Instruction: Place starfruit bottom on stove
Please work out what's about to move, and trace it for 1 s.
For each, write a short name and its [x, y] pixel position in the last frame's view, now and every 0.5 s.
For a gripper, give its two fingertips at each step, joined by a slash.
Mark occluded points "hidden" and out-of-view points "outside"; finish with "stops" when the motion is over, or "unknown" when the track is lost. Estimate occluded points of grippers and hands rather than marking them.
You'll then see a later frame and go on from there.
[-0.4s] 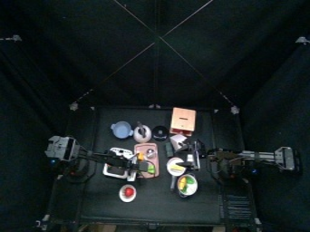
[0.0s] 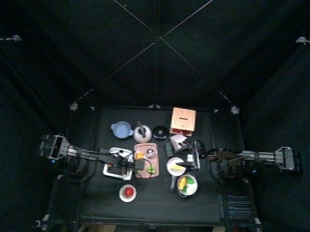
green starfruit half: [136, 170] [121, 170] [117, 169]
left gripper: [138, 167]/[137, 174] [124, 166]/[122, 174] [120, 165]/[118, 173]

